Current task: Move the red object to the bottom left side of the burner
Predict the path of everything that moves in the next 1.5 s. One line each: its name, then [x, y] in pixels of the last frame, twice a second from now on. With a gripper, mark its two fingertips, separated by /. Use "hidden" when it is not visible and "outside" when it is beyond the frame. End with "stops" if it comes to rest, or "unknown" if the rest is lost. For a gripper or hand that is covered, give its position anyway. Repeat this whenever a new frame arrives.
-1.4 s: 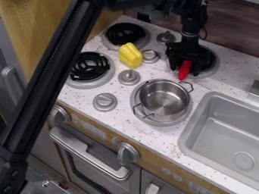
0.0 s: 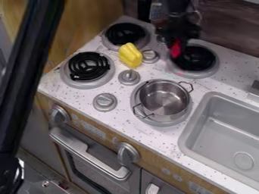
red toy chili pepper: [176, 48] [146, 47] [102, 51] [85, 55]
black robot gripper: [170, 50]/[183, 53] [139, 49]/[153, 52] [95, 54]/[108, 56] [79, 58]/[93, 59]

